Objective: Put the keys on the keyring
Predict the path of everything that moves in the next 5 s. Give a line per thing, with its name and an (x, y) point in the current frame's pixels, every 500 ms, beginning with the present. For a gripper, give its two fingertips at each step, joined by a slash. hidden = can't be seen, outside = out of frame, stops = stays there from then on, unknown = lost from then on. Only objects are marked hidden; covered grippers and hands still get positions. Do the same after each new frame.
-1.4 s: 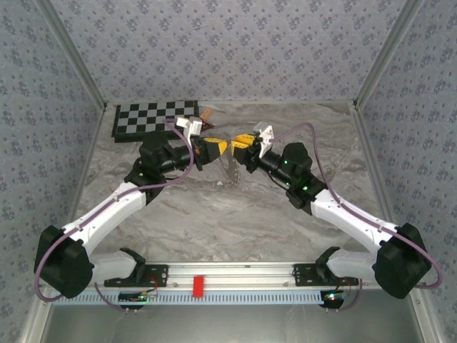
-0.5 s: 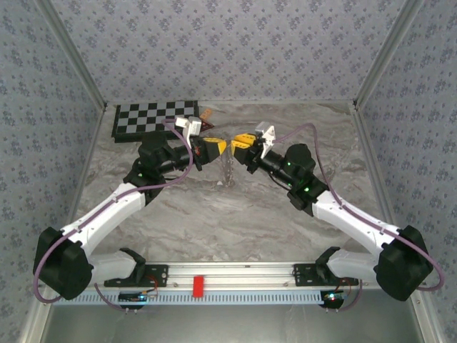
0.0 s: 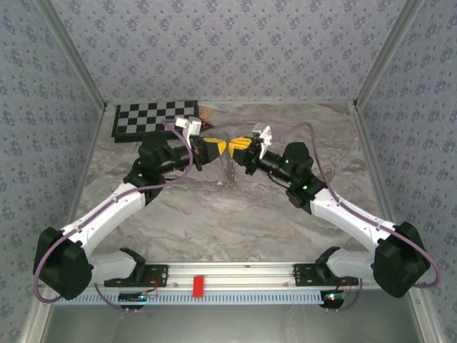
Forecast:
metal keyring plate with small rings: (228, 162) (228, 163) (228, 163) (228, 164) (229, 164) (228, 164) (227, 164) (226, 165) (228, 162) (233, 157) (238, 155)
robot's left gripper: (225, 143)/(225, 143) (225, 143)/(225, 143) (225, 144)/(226, 144) (226, 145)/(226, 145) (226, 144)/(226, 144) (223, 142)/(226, 144) (217, 136)/(219, 140) (222, 141)/(224, 144) (210, 133)/(213, 136) stops
robot's right gripper: (229, 145)/(231, 143) (229, 145)/(230, 143) (229, 144)/(231, 142) (228, 145)/(229, 143) (228, 144)/(228, 144) (228, 144)/(228, 144) (229, 144)/(229, 144) (229, 144)/(229, 144) (230, 141)/(230, 141) (243, 136)/(243, 136) (246, 136)/(246, 136)

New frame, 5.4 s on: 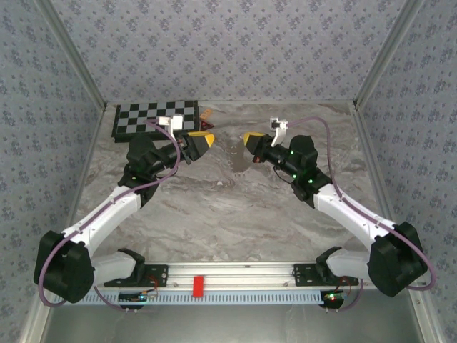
metal keyring plate with small rings: (239, 154) (235, 162) (230, 171) (226, 179) (226, 178) (226, 176) (226, 173) (226, 170) (227, 169) stops
robot's left gripper: (209, 134)/(213, 135) (215, 139)/(219, 142) (216, 143)/(219, 146) (215, 143)/(218, 147) (215, 145)/(218, 148) (218, 148)/(222, 153) (221, 147)/(225, 152) (224, 145)/(228, 150) (228, 146)/(231, 149) stops
robot's right gripper: (245, 135)/(245, 135) (234, 146)/(234, 146) (230, 157)/(230, 157) (228, 161)/(228, 161) (228, 161)/(228, 161) (237, 149)/(237, 149) (235, 149)/(235, 149) stops

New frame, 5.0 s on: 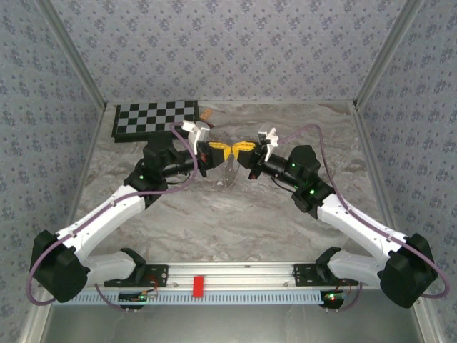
metal keyring plate with small rings: (229, 166) (232, 165) (229, 166) (236, 166) (235, 168) (234, 170) (235, 170) (235, 170) (234, 169) (236, 170) (242, 174)
robot's left gripper: (230, 149)/(230, 149) (230, 148)/(231, 149) (231, 149)/(231, 149) (233, 151)/(233, 151) (232, 151)/(232, 151) (232, 151)/(232, 151) (232, 151)/(232, 151) (232, 151)/(232, 151) (233, 152)/(233, 152) (232, 151)/(232, 151) (220, 143)/(226, 148)
robot's right gripper: (233, 148)/(233, 148) (233, 148)/(233, 148) (233, 148)/(233, 148) (238, 146)/(246, 139) (249, 142)/(255, 137) (239, 147)/(242, 142) (238, 146)/(241, 142) (238, 149)/(239, 145) (235, 152)/(235, 150) (234, 151)/(234, 151) (242, 156)/(242, 156)

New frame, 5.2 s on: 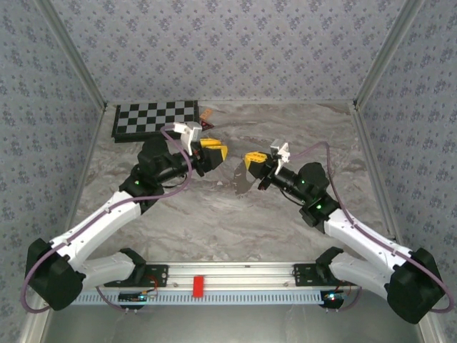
metal keyring plate with small rings: (244, 176) (247, 172) (249, 171) (251, 169) (252, 168) (248, 164) (250, 169) (250, 168) (248, 167) (246, 167) (244, 166)
robot's left gripper: (220, 143)/(226, 147) (223, 145)/(230, 149) (226, 146)/(232, 150) (238, 145)/(243, 149) (242, 144)/(246, 147) (246, 147)/(249, 150) (246, 147)/(248, 149) (242, 142)/(245, 144) (242, 142)/(245, 144) (244, 145)/(246, 147) (245, 146)/(245, 146)
robot's right gripper: (246, 157)/(246, 157) (252, 154)/(252, 154) (254, 155)/(254, 155) (255, 150)/(255, 150) (253, 149)/(253, 149) (251, 148)/(251, 148) stops

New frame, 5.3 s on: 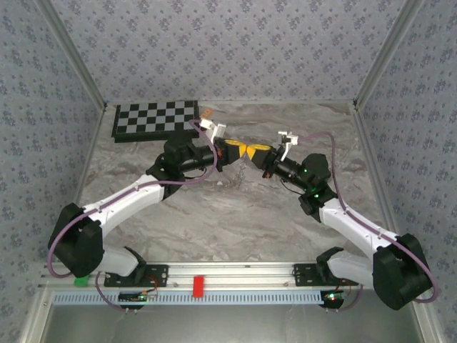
metal keyring plate with small rings: (242, 165) (246, 165) (250, 164) (249, 164) (245, 164) (238, 158) (238, 156) (239, 158) (239, 161) (238, 162) (233, 165)
robot's left gripper: (245, 146)/(245, 146) (245, 146)/(245, 146) (245, 146)/(245, 146) (245, 146)/(245, 146) (244, 146)/(244, 146) (236, 140)/(236, 140) (235, 138)/(235, 138) (236, 144)/(236, 144) stops
robot's right gripper: (248, 148)/(248, 148) (251, 147)/(253, 145) (252, 143)/(253, 142) (252, 142)/(253, 141) (254, 140)/(254, 139) (266, 136)/(267, 136) (255, 139)/(257, 138) (243, 144)/(244, 142) (240, 146)/(240, 145) stops

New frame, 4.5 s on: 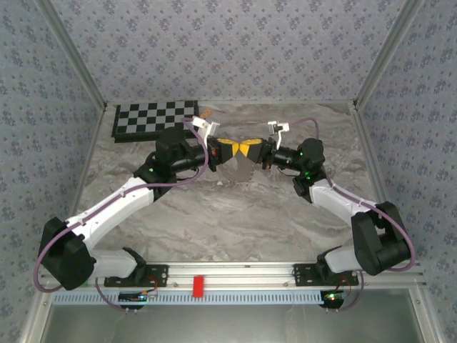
metal keyring plate with small rings: (238, 162) (233, 165) stops
robot's left gripper: (237, 145)/(237, 145) (235, 143)/(237, 145) (215, 135)/(222, 138) (227, 139)/(232, 141) (234, 139)/(236, 141) (233, 143)/(236, 145) (235, 146)/(237, 148) stops

